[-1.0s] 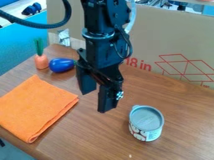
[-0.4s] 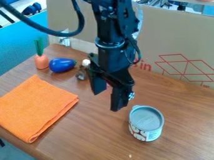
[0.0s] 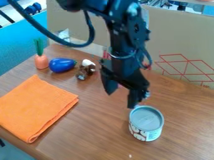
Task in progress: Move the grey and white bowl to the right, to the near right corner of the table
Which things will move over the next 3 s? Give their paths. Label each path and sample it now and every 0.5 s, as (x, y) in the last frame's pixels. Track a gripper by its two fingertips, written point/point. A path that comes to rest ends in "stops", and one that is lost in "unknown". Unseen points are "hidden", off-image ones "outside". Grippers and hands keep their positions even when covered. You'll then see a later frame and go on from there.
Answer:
grey and white can-shaped bowl: (146, 123) (146, 123) (146, 123) (146, 123) (160, 132) (177, 143) (194, 154)
black robot gripper: (109, 95)/(131, 108) (116, 105)/(139, 119) (117, 108)/(141, 122) (118, 109)/(141, 122) (134, 120)/(158, 132) (154, 135)/(180, 143) (173, 149)/(202, 155)

